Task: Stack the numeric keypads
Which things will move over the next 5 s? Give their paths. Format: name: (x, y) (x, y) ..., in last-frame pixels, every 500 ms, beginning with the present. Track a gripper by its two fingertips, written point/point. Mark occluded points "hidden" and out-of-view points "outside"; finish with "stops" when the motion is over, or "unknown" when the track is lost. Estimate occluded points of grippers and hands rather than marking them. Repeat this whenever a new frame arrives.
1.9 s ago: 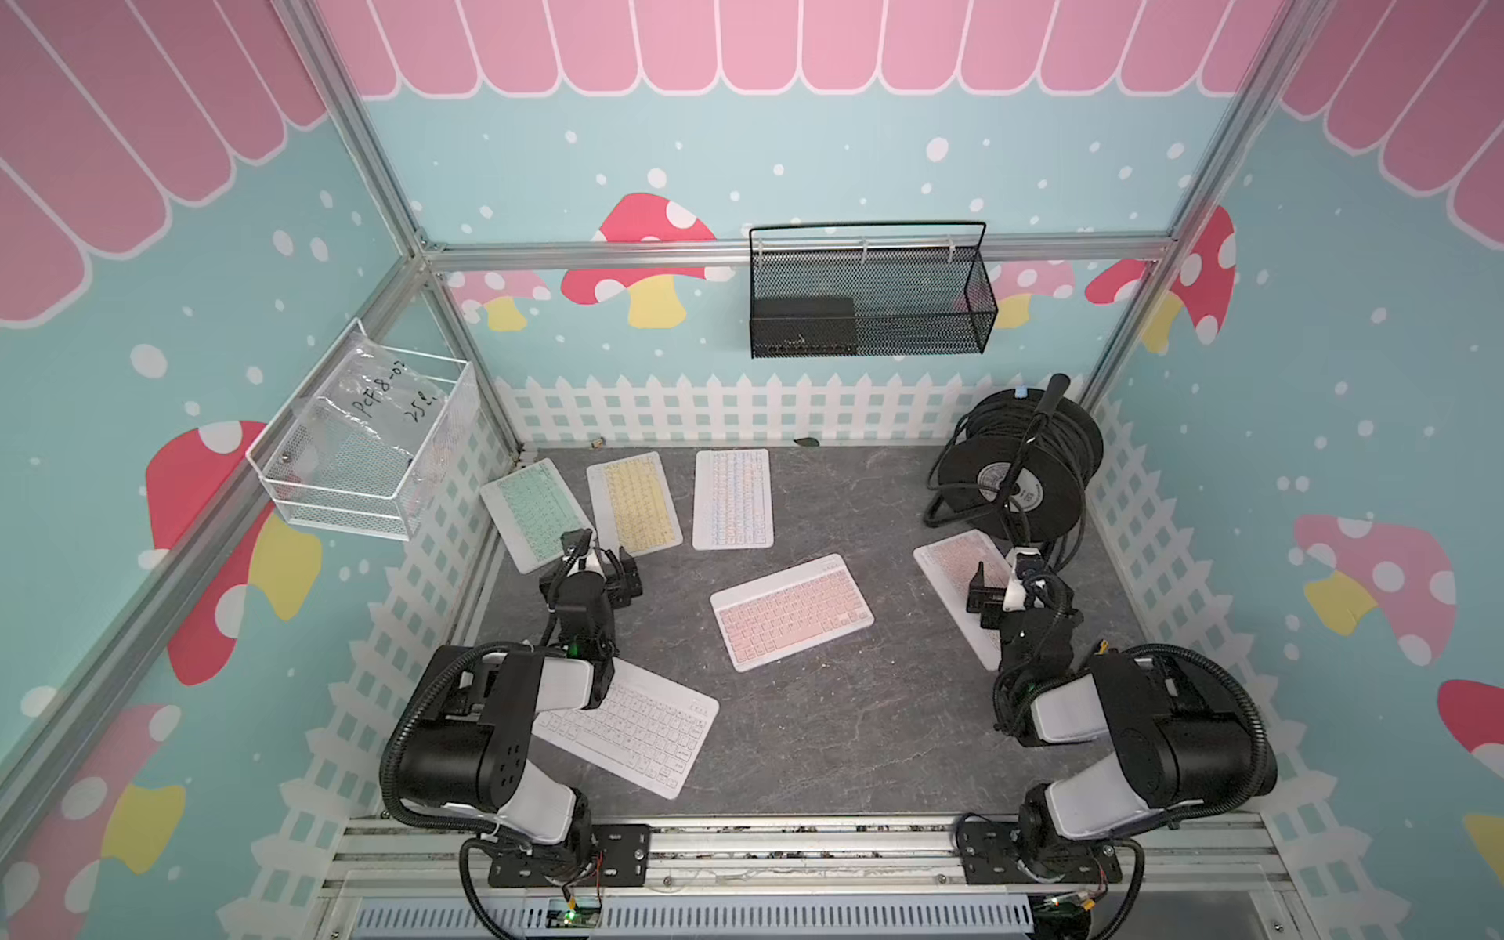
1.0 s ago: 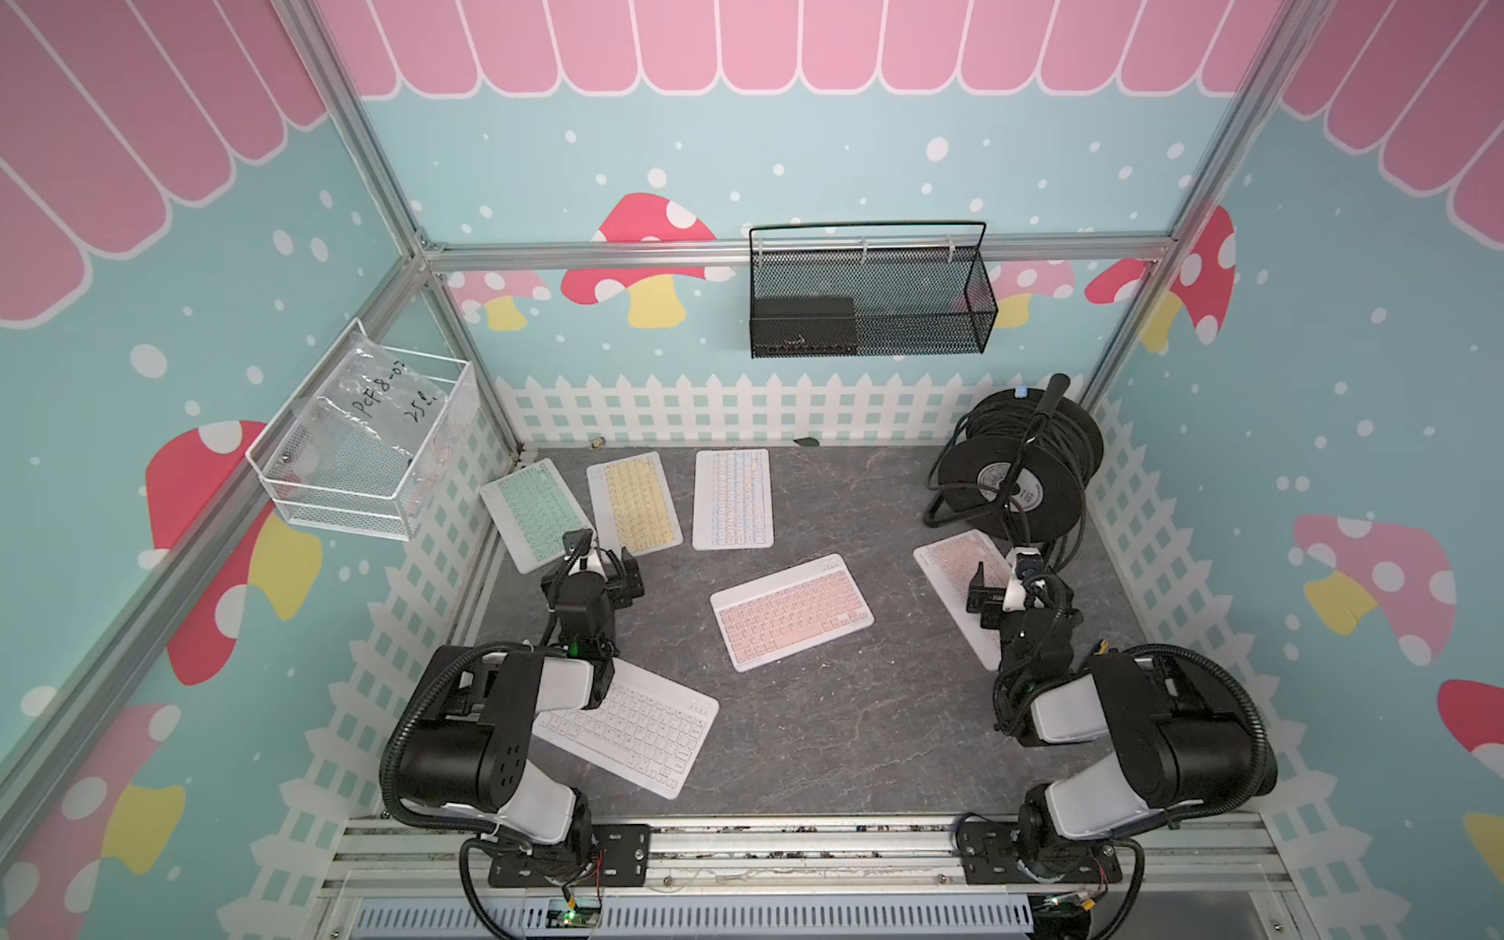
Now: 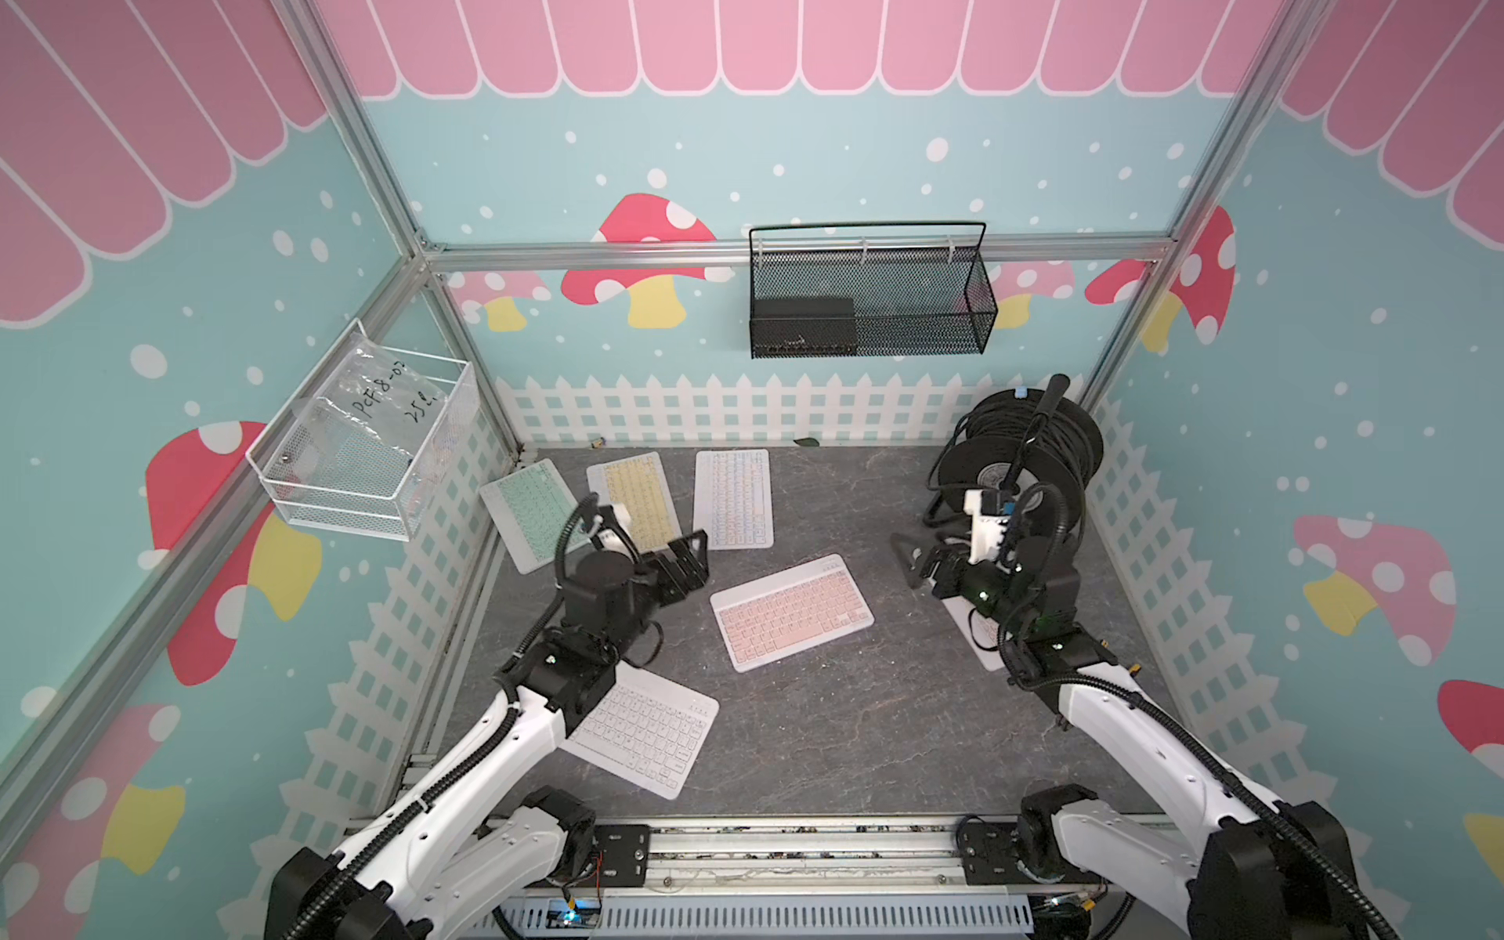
white keyboard: (627, 719) (627, 719) (627, 719) (627, 719) (627, 719) (627, 719) (631, 722) (642, 727) (656, 731) stops
robot's left gripper: (653, 552)/(702, 533) (739, 658)/(774, 629) (592, 641)/(633, 593) (516, 685)/(553, 629) (523, 696)/(559, 642) (532, 697)/(566, 643) (548, 697)/(580, 643) (568, 690)/(596, 639) (593, 694)/(621, 644) (600, 707)/(632, 657) (558, 720)/(603, 671)
robot's right gripper: (895, 534)/(936, 531) (833, 617)/(853, 618) (805, 633)/(838, 646) (809, 651)/(845, 659) (776, 699)/(819, 709) (719, 729)/(763, 739) (661, 745)/(706, 759) (683, 730)/(729, 745) (692, 724)/(738, 740) (712, 718)/(757, 734) (703, 719)/(749, 735)

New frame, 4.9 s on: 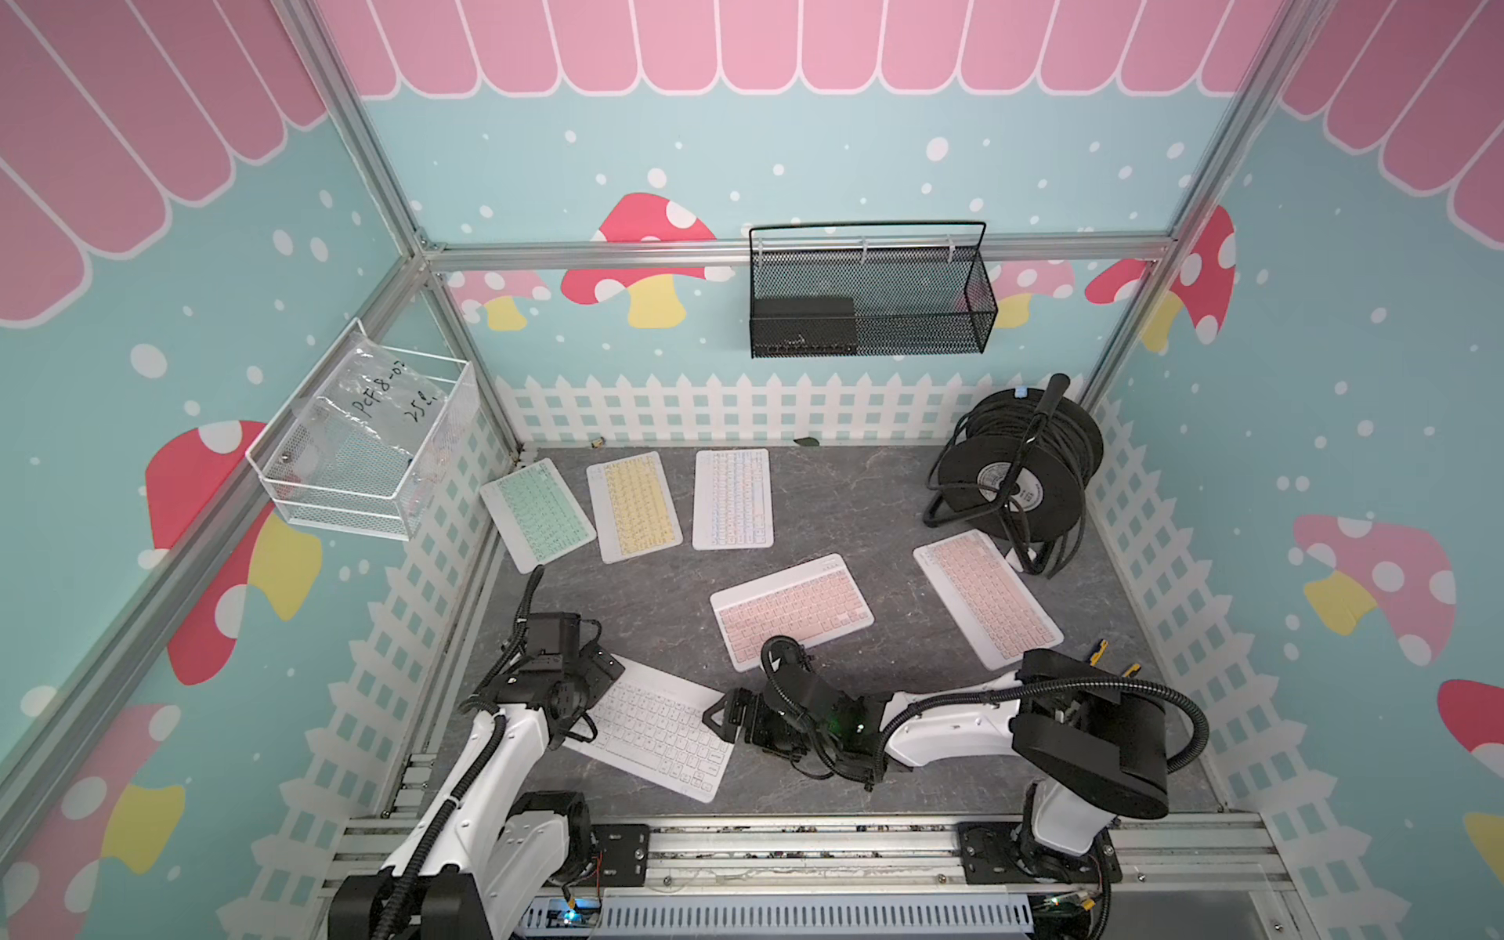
white keyboard: (658, 728) (656, 728) (684, 731) (697, 731) (710, 731) (745, 724) (801, 721) (811, 719) (811, 717) (813, 714) (828, 710)
robot's left gripper: (562, 717)/(606, 668) (567, 710)/(611, 663) (602, 698)/(641, 654) (616, 700)/(653, 655) (626, 702)/(666, 659) (660, 709)/(704, 673) (714, 737)/(758, 703) (714, 736)/(762, 707) (723, 753)/(781, 732) (734, 747)/(792, 728) (771, 718)/(827, 701)
robot's right gripper: (707, 718)/(752, 734) (702, 720)/(748, 735) (725, 719)/(771, 736) (763, 721)/(812, 741) (739, 735)/(789, 752) (771, 717)/(824, 737) (827, 675)/(877, 701) (852, 663)/(910, 674) (840, 710)/(896, 708) (836, 710)/(890, 708) (822, 688)/(872, 686)

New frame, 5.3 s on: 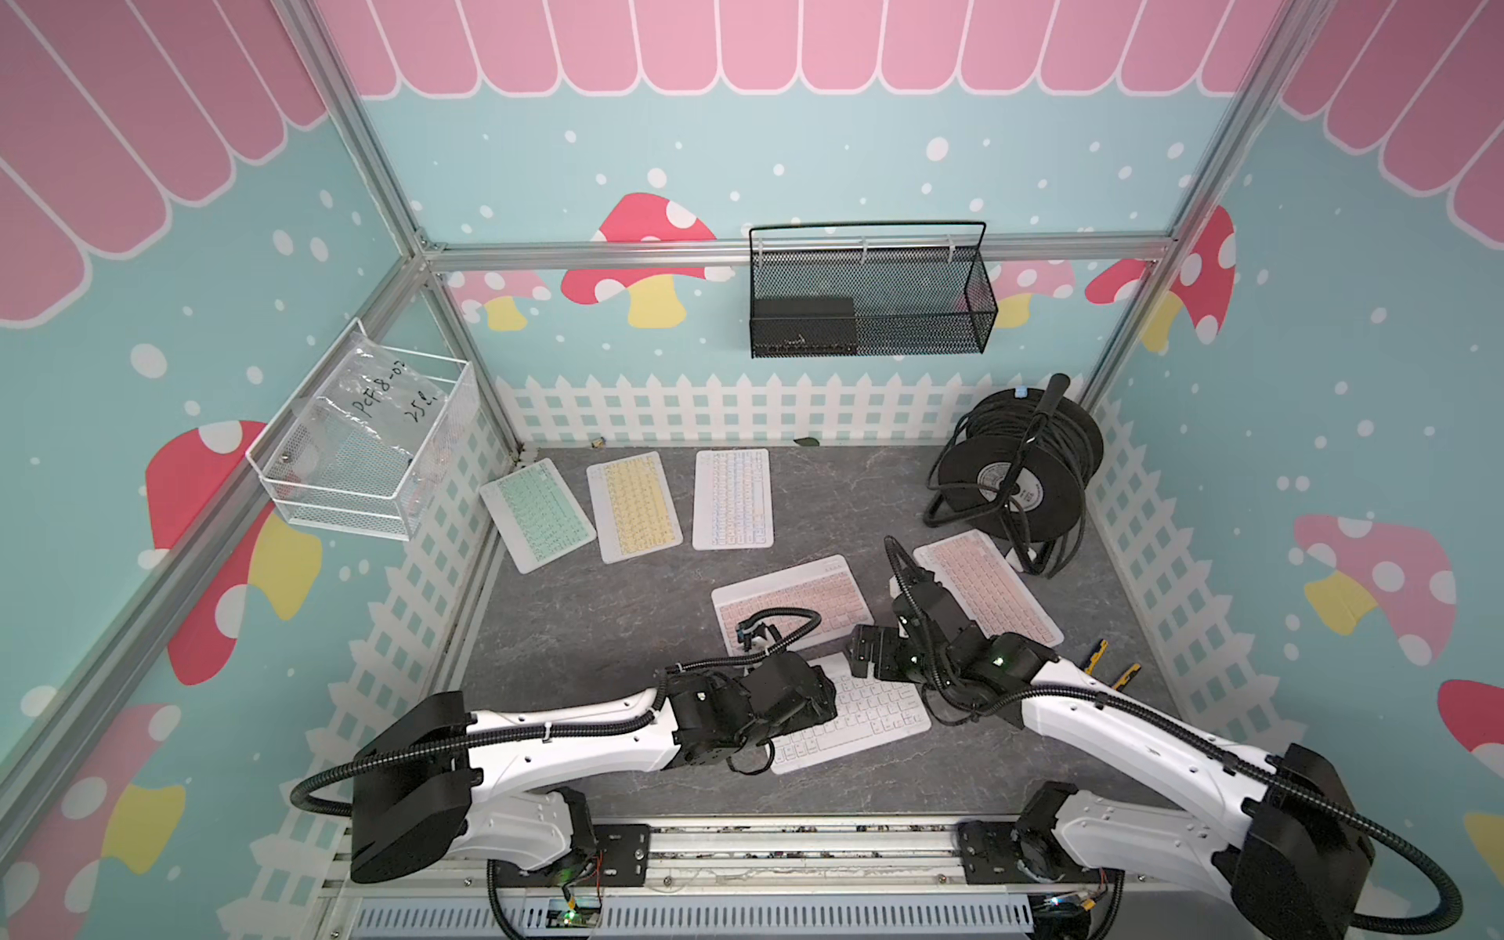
white keyboard: (837, 707) (839, 705) (838, 703) (826, 697) (794, 709) (792, 707) (793, 705) (796, 699) (805, 684) (818, 665) (818, 659)
robot's left gripper: (776, 707)/(833, 689) (764, 743)/(822, 725) (766, 744)/(824, 725) (769, 738)/(827, 728) (797, 680)/(841, 662) (687, 744)/(739, 711) (699, 739)/(749, 705) (710, 720)/(758, 688) (715, 683)/(753, 650) (744, 671)/(767, 638) (752, 687)/(789, 654)
robot's right gripper: (844, 646)/(901, 651) (871, 679)/(928, 683) (858, 680)/(911, 684) (850, 661)/(899, 667) (832, 689)/(876, 697) (841, 686)/(890, 692) (821, 661)/(868, 657) (806, 656)/(850, 651) (819, 646)/(863, 650) (826, 630)/(858, 637) (837, 626)/(842, 628)

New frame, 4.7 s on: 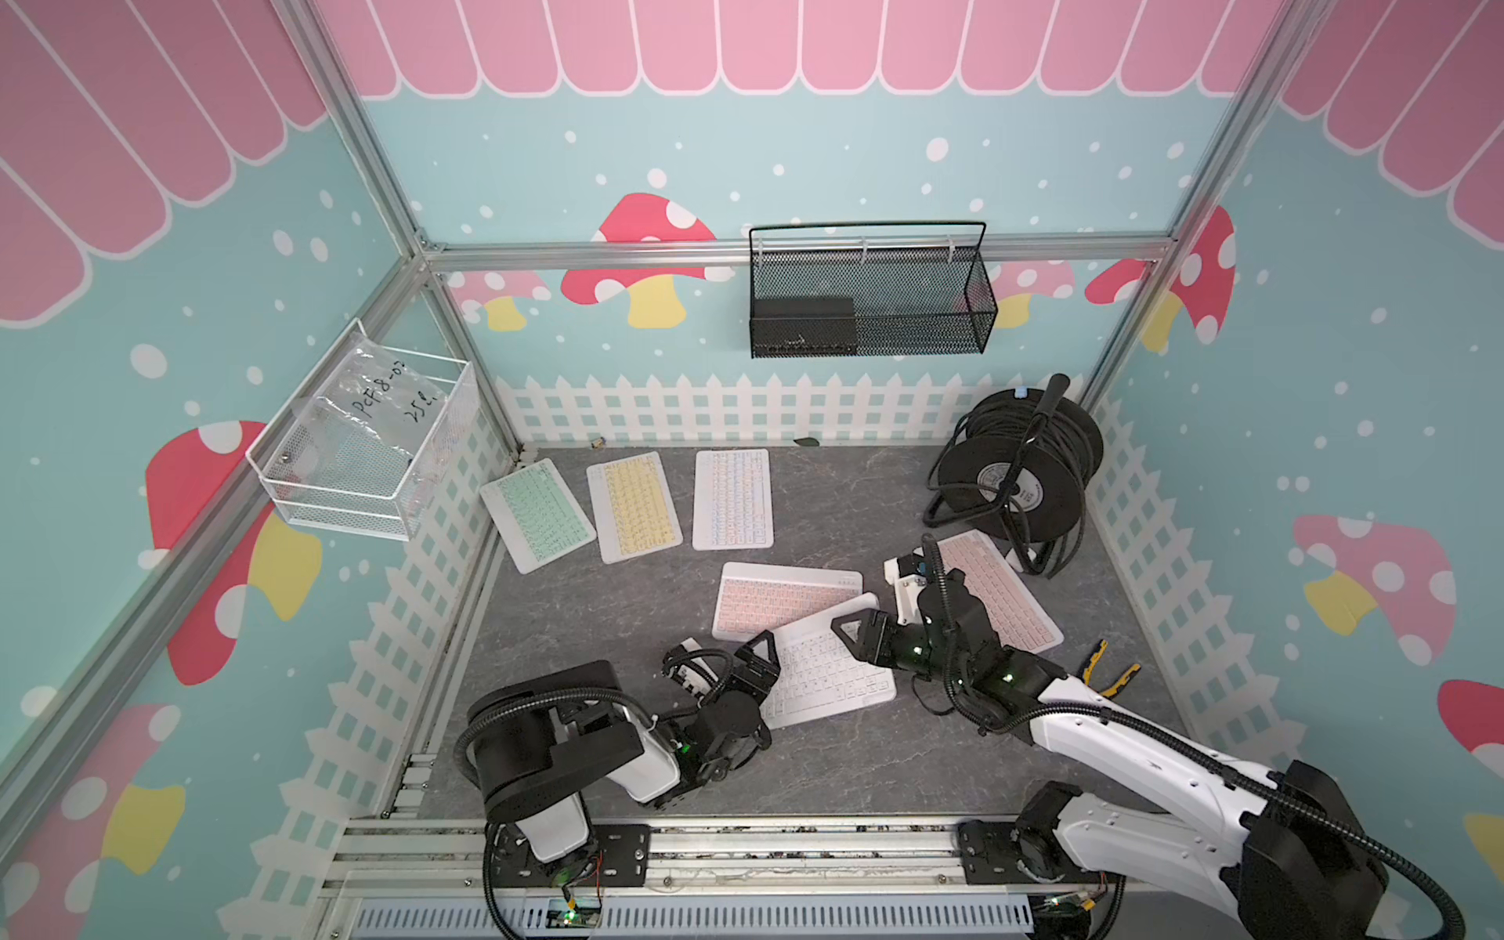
white keyboard: (815, 663) (820, 657) (813, 626) (794, 595) (784, 592) stops
robot's left gripper: (748, 673)/(772, 640) (741, 698)/(783, 666) (666, 659)/(702, 623) (661, 652)/(703, 617) (652, 654)/(691, 618) (655, 661)/(693, 625) stops
robot's right gripper: (831, 624)/(854, 629) (842, 637)/(845, 638) (862, 590)/(864, 592) (835, 568)/(836, 570) stops

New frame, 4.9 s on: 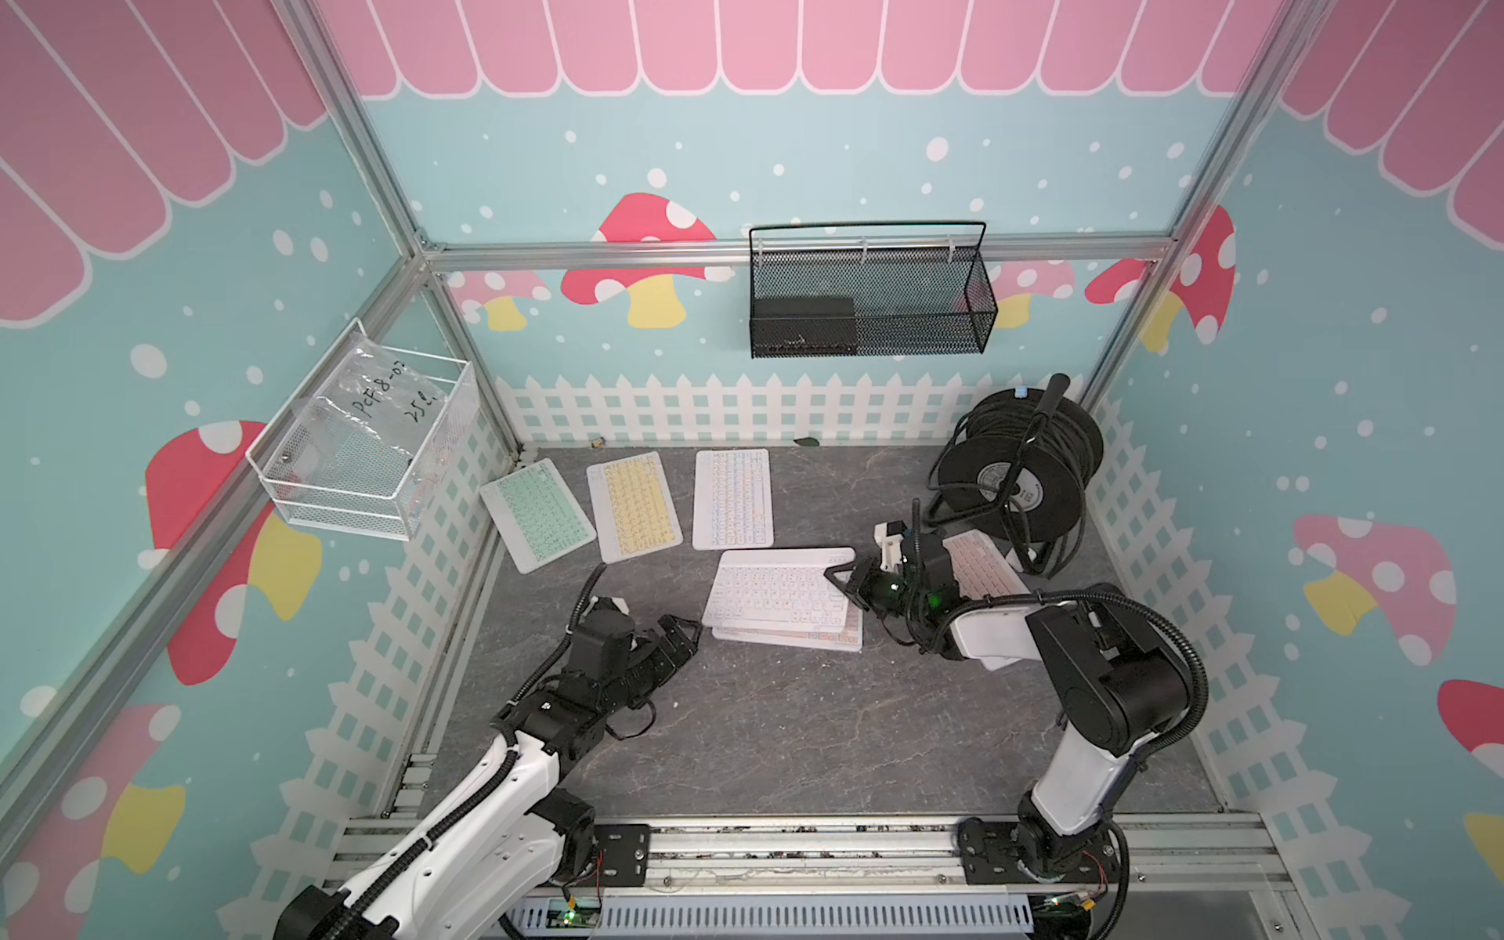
robot's left gripper: (663, 664)/(699, 627) (663, 668)/(699, 631) (663, 671)/(699, 633) (663, 673)/(698, 635) (663, 676)/(697, 637) (663, 676)/(699, 638) (669, 637)/(712, 605) (682, 613)/(731, 591) (709, 609)/(758, 591) (717, 603)/(766, 584) (708, 592)/(759, 573)
robot's right gripper: (827, 571)/(831, 575) (828, 561)/(830, 563) (836, 567)/(837, 570) (834, 577)/(835, 580) (834, 576)/(841, 584) (847, 573)/(857, 582) (859, 571)/(883, 585) (844, 586)/(880, 601) (835, 596)/(871, 611) (829, 595)/(866, 610) (849, 584)/(891, 597)

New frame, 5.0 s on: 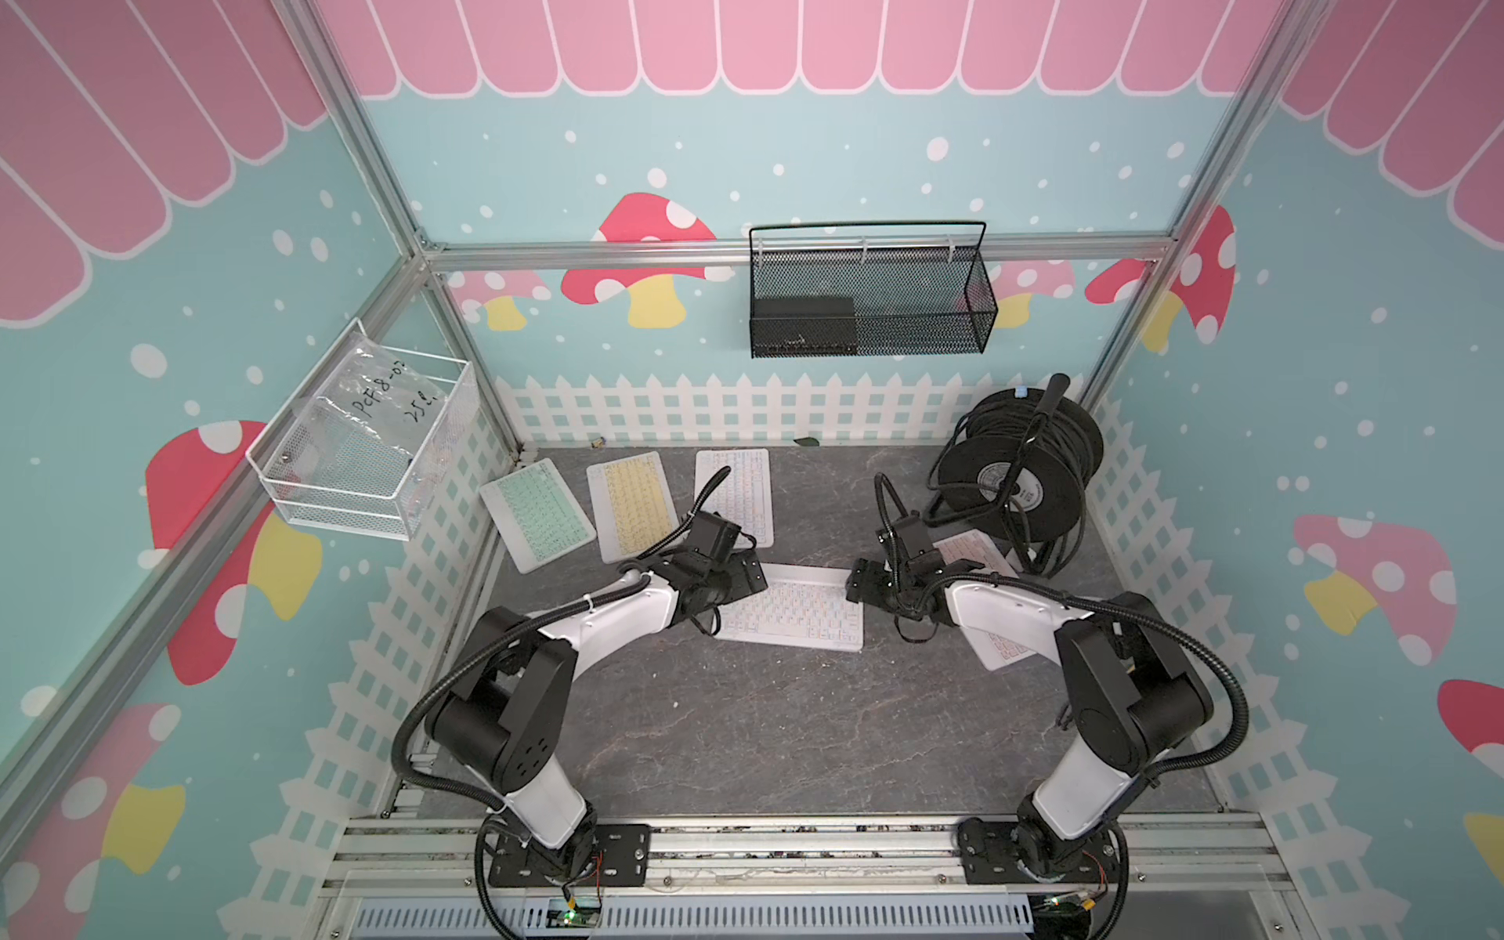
pink keyboard: (987, 597) (987, 597) (987, 597) (986, 598) (974, 598) (948, 596) (939, 595) (940, 596) (941, 605) (944, 619) (945, 634)
robot's left gripper: (708, 592)/(759, 573) (679, 602)/(732, 581) (666, 616)/(718, 592) (664, 620)/(716, 595) (700, 619)/(752, 599) (825, 593)/(878, 586) (883, 570)/(935, 568) (887, 591)/(940, 589) (888, 607)/(941, 603) (896, 619)/(949, 617) (883, 635)/(937, 635)
robot's right gripper: (849, 584)/(891, 597) (954, 558)/(1009, 577) (989, 559)/(1044, 574) (985, 578)/(1036, 592) (957, 585)/(1006, 602) (939, 606)/(988, 628) (938, 603)/(984, 630) (935, 609)/(979, 636) (925, 633)/(969, 661) (919, 658)/(965, 685) (901, 683)/(948, 707)

